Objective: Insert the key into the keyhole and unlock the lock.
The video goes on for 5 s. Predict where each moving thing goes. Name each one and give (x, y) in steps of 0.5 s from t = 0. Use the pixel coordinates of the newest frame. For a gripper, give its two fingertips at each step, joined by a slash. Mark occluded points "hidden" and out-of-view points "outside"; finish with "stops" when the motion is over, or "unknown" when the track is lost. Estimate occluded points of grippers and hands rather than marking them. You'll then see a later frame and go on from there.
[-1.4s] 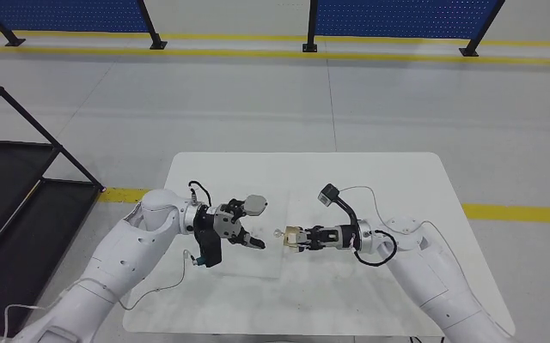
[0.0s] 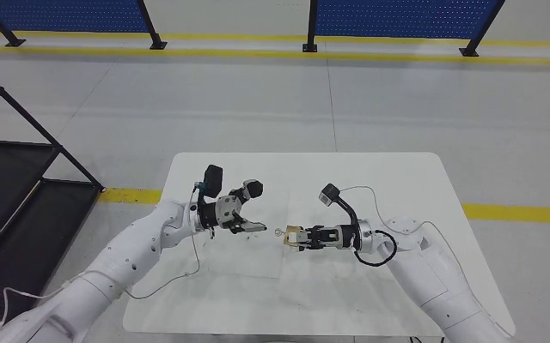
robot's left gripper: (261, 183)/(264, 230) (262, 205)/(261, 219) (260, 226)/(255, 229) (269, 232)/(262, 234) (276, 233)/(273, 234) (276, 233)/(275, 232) (280, 232)/(279, 231) (281, 232)/(281, 232) (283, 232)/(283, 232) stops

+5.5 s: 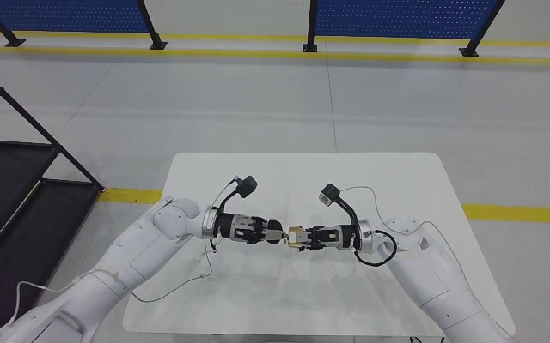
robot's left gripper: (284, 234)/(284, 234) (285, 234)/(285, 234) (284, 234)/(284, 234) (284, 235)/(284, 235) (284, 235)/(284, 236) (284, 235)/(284, 235) (283, 234)/(283, 234) (280, 233)/(280, 234) (273, 230)/(273, 230) (235, 200)/(244, 244) (226, 198)/(237, 250)

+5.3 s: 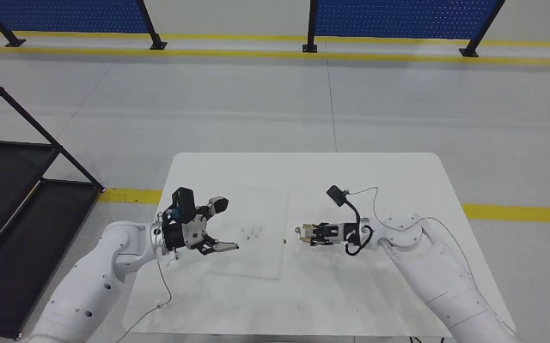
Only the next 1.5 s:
small silver key: (299, 231) (312, 233) (305, 230) (314, 232)
robot's right gripper: (300, 235)/(301, 235) (312, 238)/(313, 238) (306, 229)/(327, 239) (309, 210)/(339, 211)

